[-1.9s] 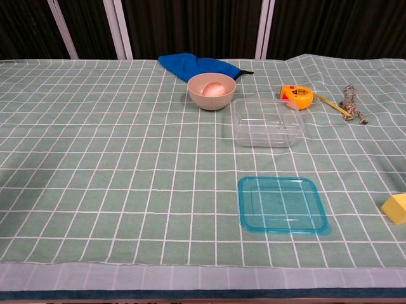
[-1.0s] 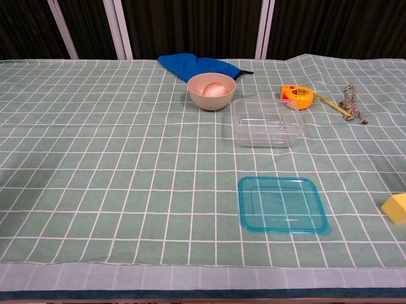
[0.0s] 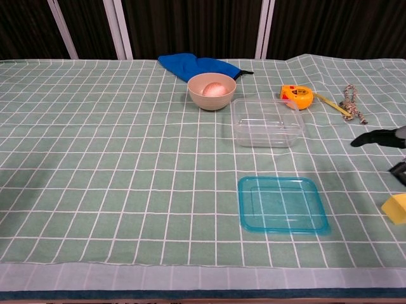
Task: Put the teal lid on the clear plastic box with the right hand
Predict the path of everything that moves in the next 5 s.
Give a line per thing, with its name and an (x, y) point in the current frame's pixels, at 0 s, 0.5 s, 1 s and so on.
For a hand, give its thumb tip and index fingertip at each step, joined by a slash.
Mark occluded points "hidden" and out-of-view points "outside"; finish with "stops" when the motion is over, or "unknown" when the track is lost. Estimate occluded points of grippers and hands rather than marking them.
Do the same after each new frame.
right robot hand: (405, 219)/(351, 144) (336, 228)/(300, 153) (303, 230)/(278, 156) (297, 233)/(274, 160) (292, 238)/(270, 165) (289, 239)/(267, 166) (285, 238)/(265, 166) (283, 236)/(264, 164) stops

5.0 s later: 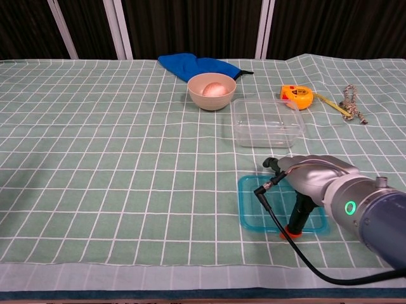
teal plastic lid: (282, 204) (282, 204) (281, 203) (279, 203) (277, 199) (281, 185) (308, 130) (310, 96) (299, 86) (279, 98) (267, 108)
right robot hand: (282, 236)/(265, 165) (280, 237)/(263, 165) (280, 236)/(264, 164) (279, 235)/(262, 163) (277, 231)/(260, 159) (283, 217)/(264, 143) (309, 162)/(288, 87) (310, 122)/(290, 62) (299, 109)/(280, 58) (280, 118)/(264, 70) (267, 127)/(253, 79)

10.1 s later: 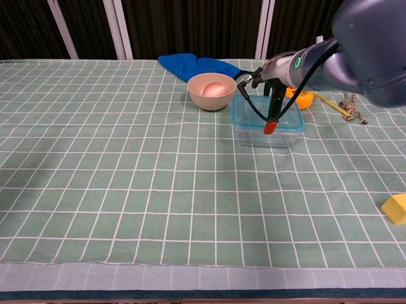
right robot hand: (268, 132)/(254, 86) (267, 131)/(254, 85) (270, 132)/(257, 86) (271, 132)/(259, 86) (271, 132)/(260, 85) (272, 132)/(260, 87) (275, 129)/(259, 83) (271, 103)/(259, 60) (260, 81)/(256, 64) (256, 75)/(253, 72) (259, 83)/(259, 80)

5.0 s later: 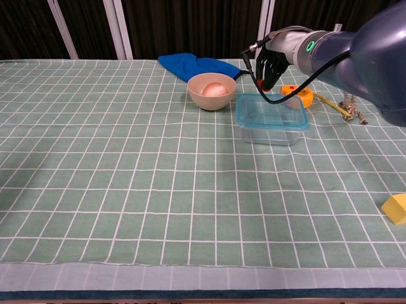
right robot hand: (259, 83)/(259, 80) (256, 85)/(255, 84) (243, 91)/(242, 89) (240, 93)/(238, 91) (244, 98)/(242, 94) (247, 103)/(246, 99) (250, 99)/(247, 95) (265, 86)/(263, 82) (287, 97)/(285, 92) (286, 105)/(284, 99) (284, 106)/(283, 101)

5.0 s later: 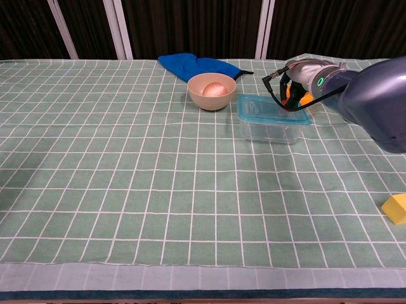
right robot hand: (284, 106)/(283, 101) (288, 105)/(286, 100) (296, 101)/(294, 96) (301, 122)/(299, 116) (294, 118)/(290, 113) (289, 123)/(285, 119) (285, 124)/(283, 120) (288, 123)/(285, 118) (292, 125)/(290, 120) (290, 124)/(288, 120) (286, 125)/(284, 120)

